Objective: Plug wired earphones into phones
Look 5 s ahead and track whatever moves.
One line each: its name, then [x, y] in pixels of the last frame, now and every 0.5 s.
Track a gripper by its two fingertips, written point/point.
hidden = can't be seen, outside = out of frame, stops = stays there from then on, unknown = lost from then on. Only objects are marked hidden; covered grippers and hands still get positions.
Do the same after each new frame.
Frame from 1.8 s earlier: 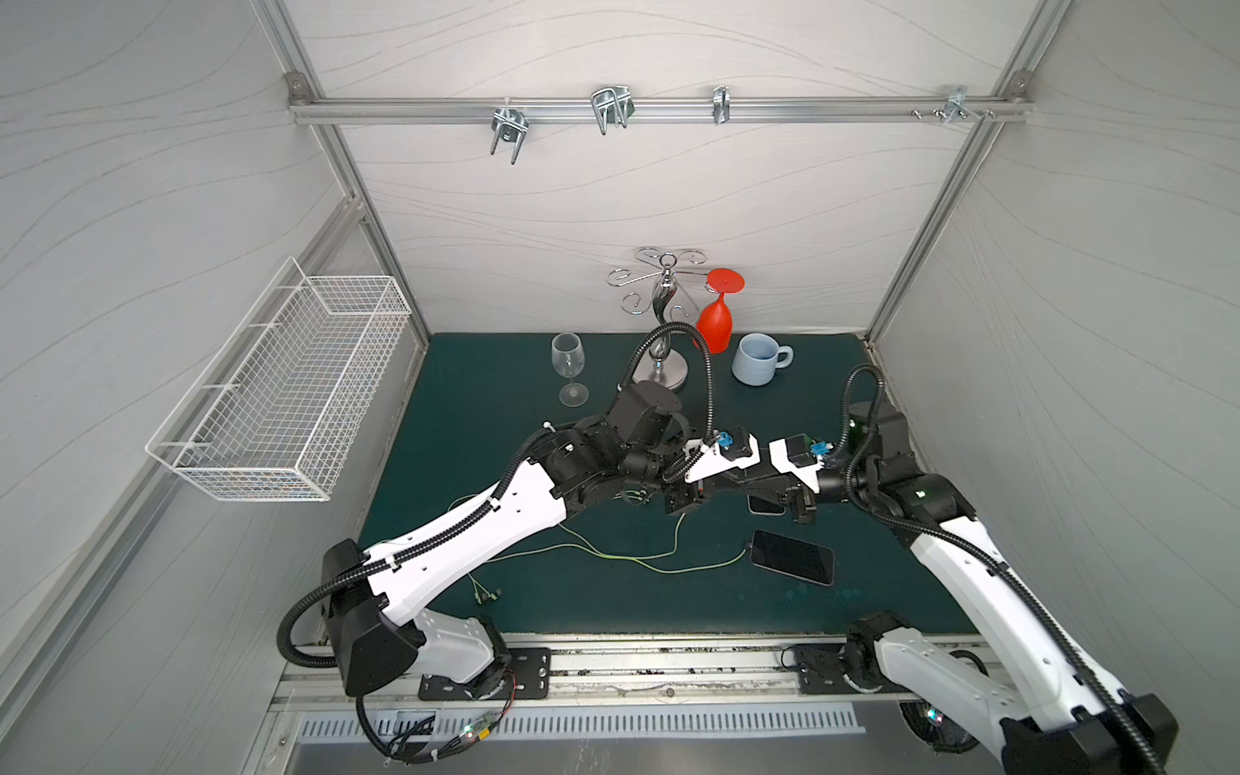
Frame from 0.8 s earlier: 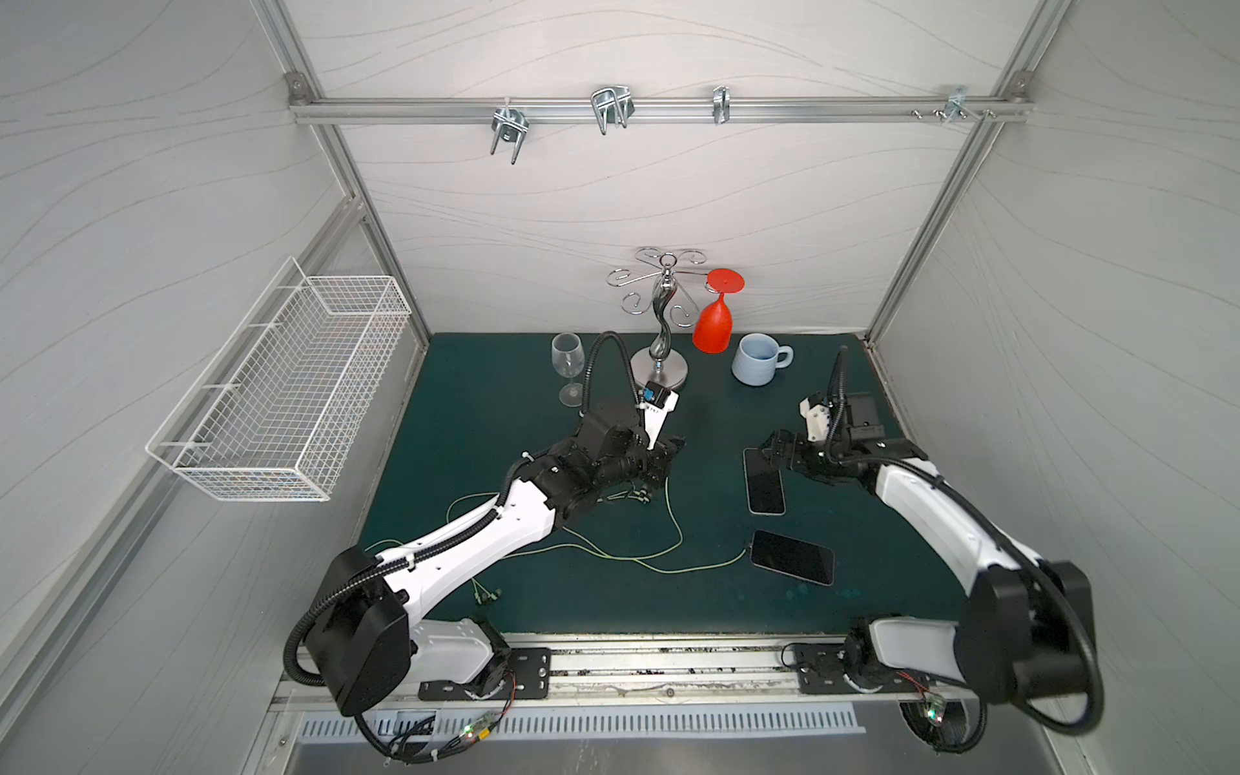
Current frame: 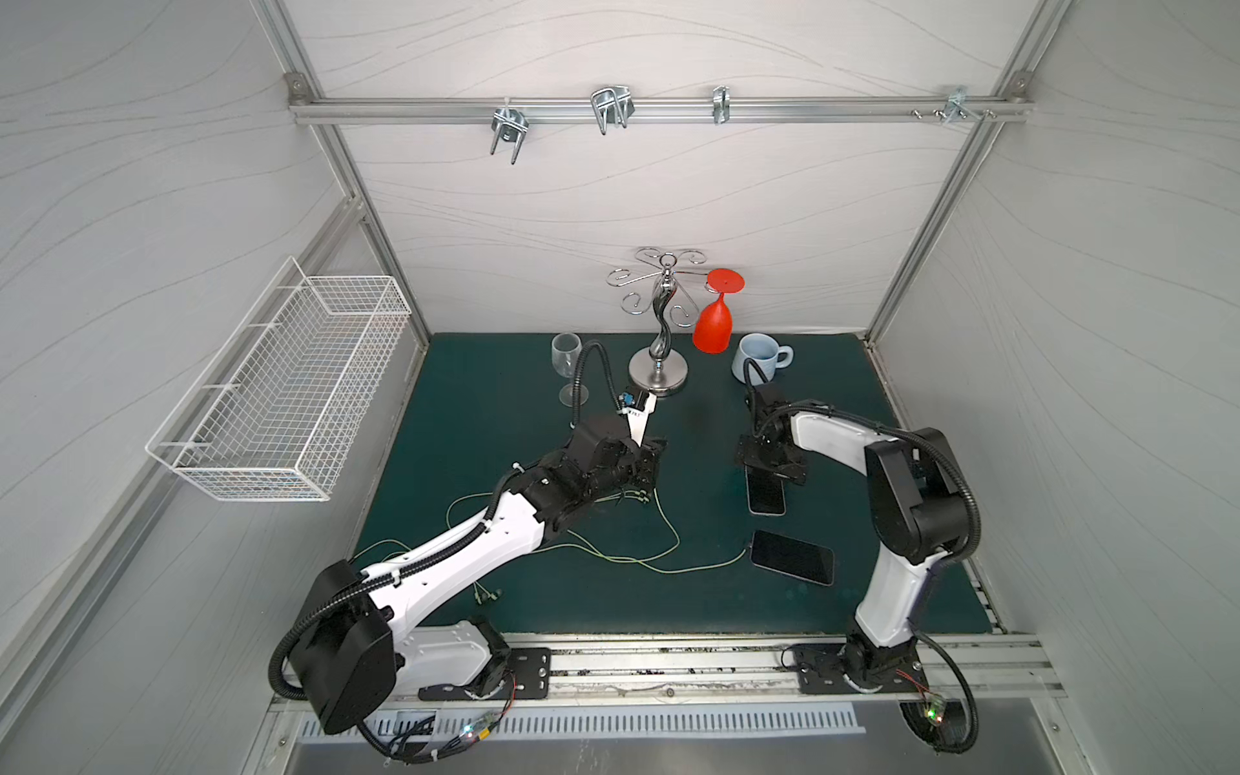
black smartphone with light edge: [765, 480] [769, 484] [769, 483] [769, 482] [769, 482] [768, 480] [766, 477] [768, 463] stops
right gripper: [740, 461]/[783, 477] [761, 461]/[794, 482] [779, 470]/[795, 462] [791, 480]/[792, 449] [782, 496]/[770, 465] [779, 501]/[764, 470] [770, 501]/[756, 470] [758, 481]/[749, 449] [756, 469]/[763, 440] [762, 470]/[778, 441] [769, 471]/[785, 442]

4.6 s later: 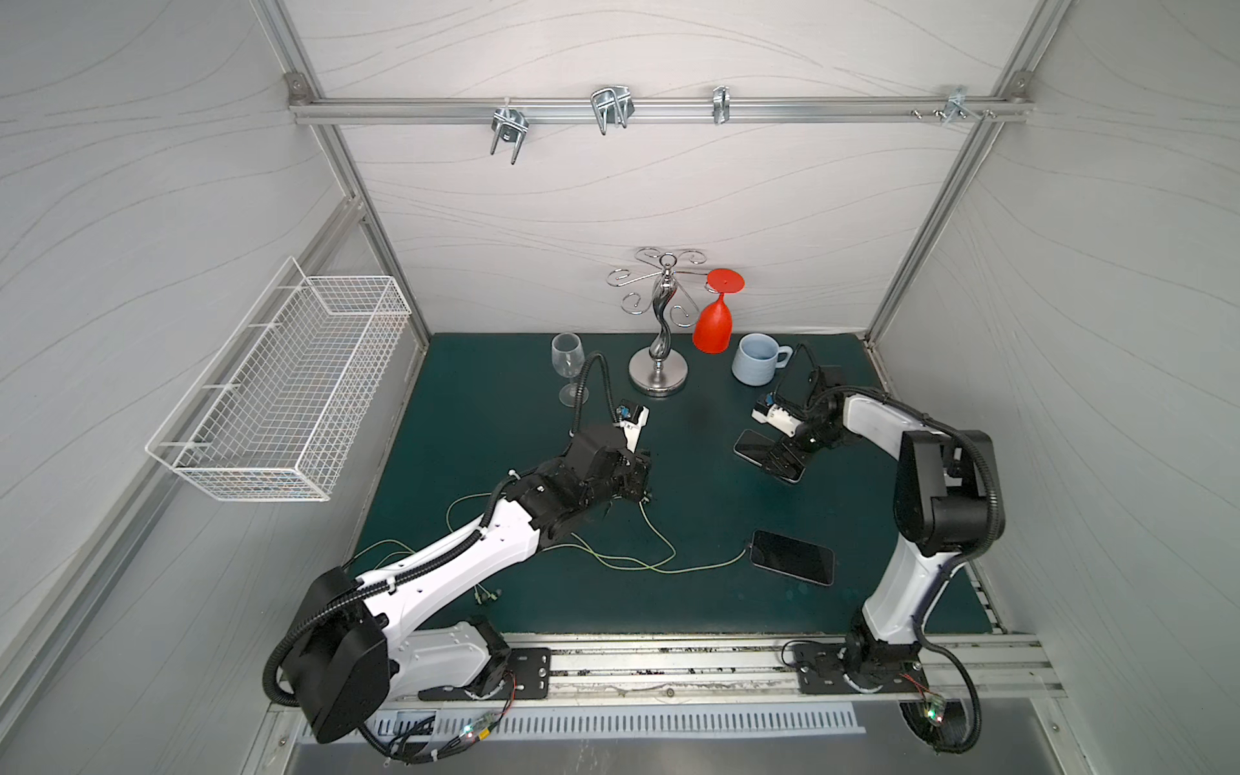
black smartphone with light edge: [769, 455] [771, 454] [762, 463] [750, 484] [746, 500] [746, 500] [749, 500] [752, 502] [752, 506] [752, 506] [758, 495]
left gripper: [649, 459]/[645, 455] [650, 461]/[647, 457] [651, 459]/[647, 455] [650, 458]/[646, 454] [648, 460]/[644, 456] [646, 461]/[642, 457] [646, 461]/[642, 457] [654, 458]/[650, 454] [663, 453]/[660, 449] [661, 453]/[657, 449] [672, 453]/[669, 449]
right gripper: [765, 471]/[781, 442] [771, 471]/[786, 442] [766, 481]/[780, 451] [759, 505]/[770, 474] [751, 518]/[761, 488] [744, 515]/[754, 486] [746, 515]/[755, 486] [749, 518]/[758, 489] [748, 521]/[757, 492] [742, 519]/[752, 490] [751, 511]/[763, 481]

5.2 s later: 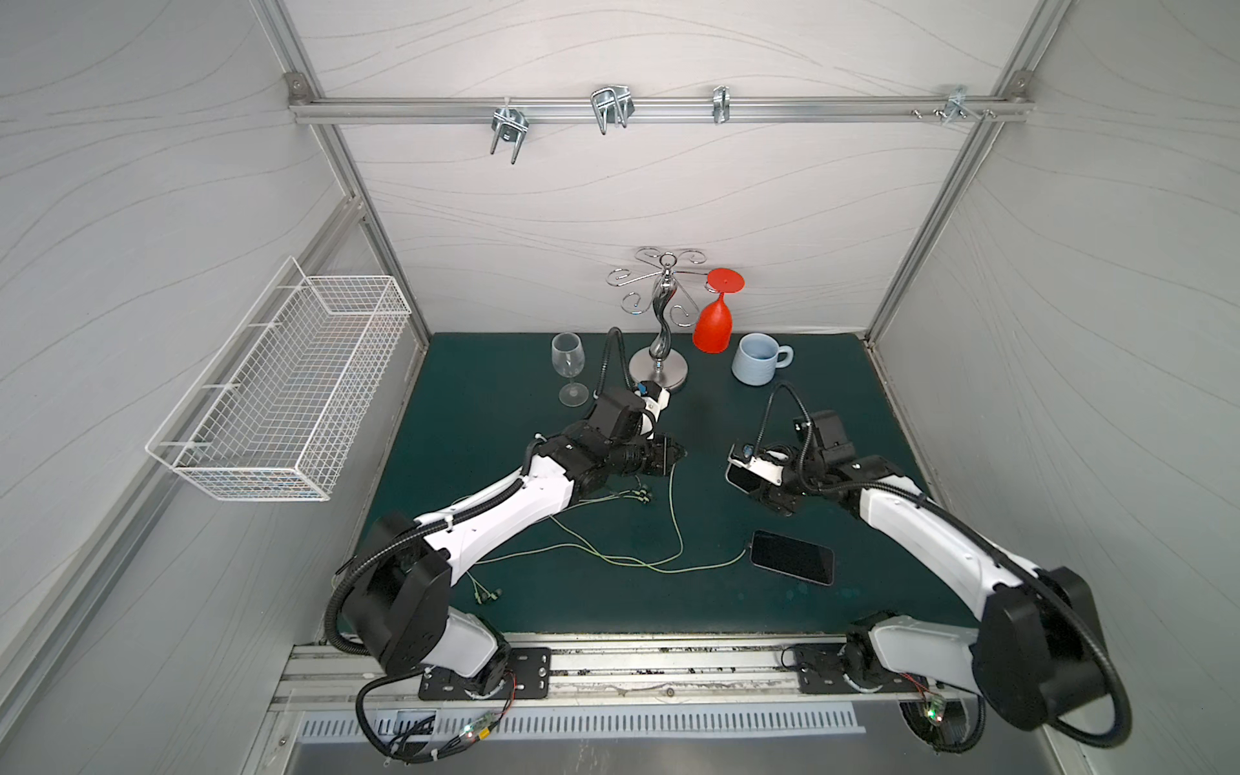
left gripper: [684, 453]/[682, 449] [717, 459]/[717, 455] [722, 453]/[722, 449] stops

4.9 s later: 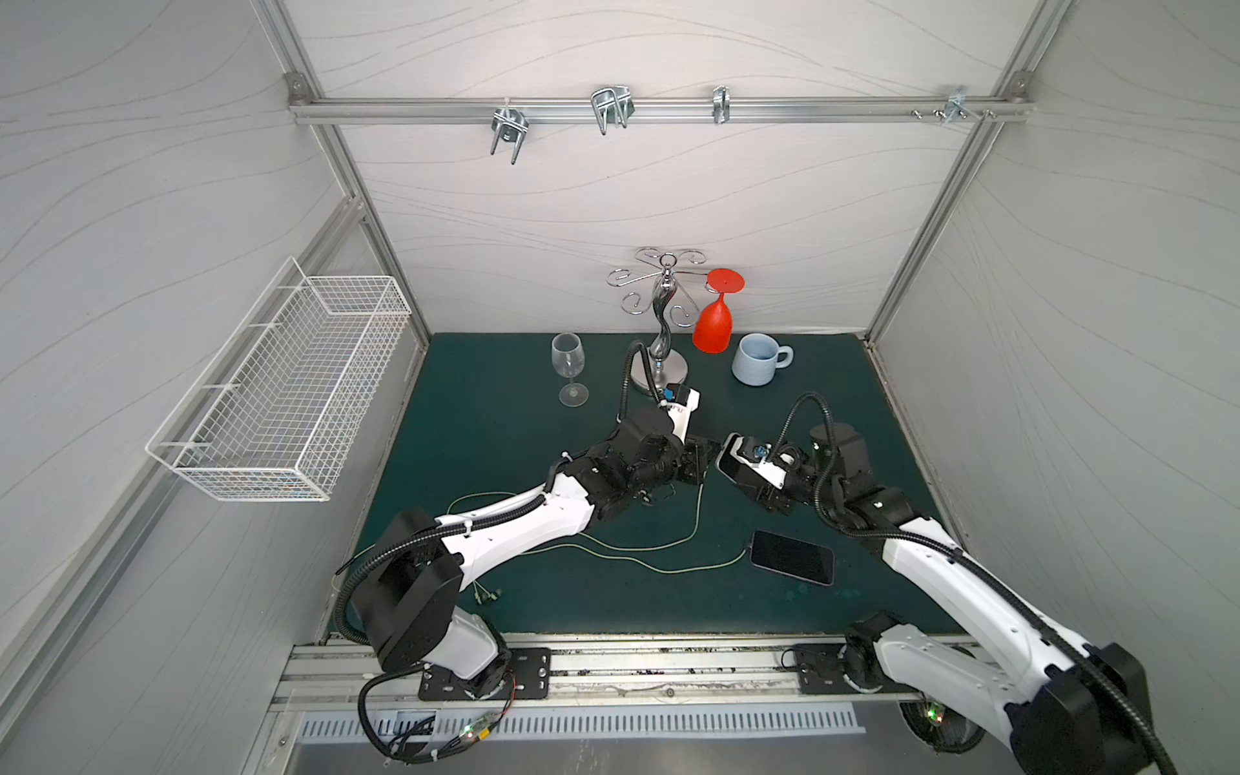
black smartphone with light edge: [756, 471] [756, 471] [754, 469] [753, 469] [752, 469] [752, 469] [752, 469] [752, 469] [756, 471] [759, 477] [790, 463]
left gripper: [717, 448]/[717, 444] [717, 449]/[717, 446] [717, 449]/[717, 446] [714, 448]/[713, 444] [711, 447]/[709, 443] [708, 446]/[706, 442] [711, 448]/[709, 444] [713, 450]/[711, 446] [717, 453]/[717, 449] [723, 453]/[723, 448] [688, 438]/[665, 428]
right gripper: [752, 496]/[769, 459] [752, 496]/[769, 459] [750, 494]/[767, 457] [749, 494]/[767, 457] [748, 494]/[766, 457] [748, 494]/[765, 457] [748, 494]/[765, 457] [748, 494]/[766, 457] [752, 496]/[769, 459] [756, 502]/[771, 465] [781, 477]/[800, 449]

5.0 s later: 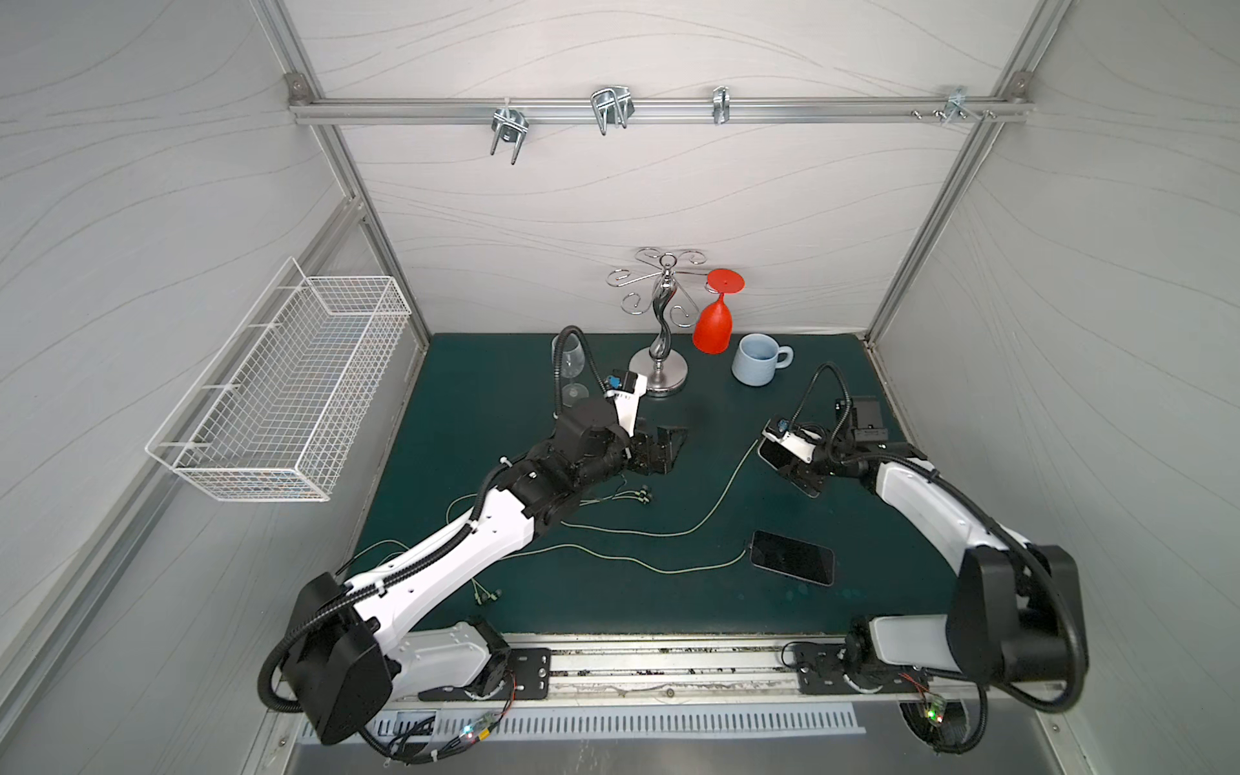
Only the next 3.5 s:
left gripper: [688, 438]/[665, 428] [651, 455]/[630, 453] [637, 455]/[618, 453] [575, 432]/[558, 430] [548, 439]/[531, 437] [537, 444]/[517, 444] stops
right gripper: [781, 477]/[800, 449] [777, 490]/[794, 463] [775, 494]/[792, 467] [777, 446]/[798, 430] [783, 454]/[806, 446] [771, 449]/[796, 449] stops

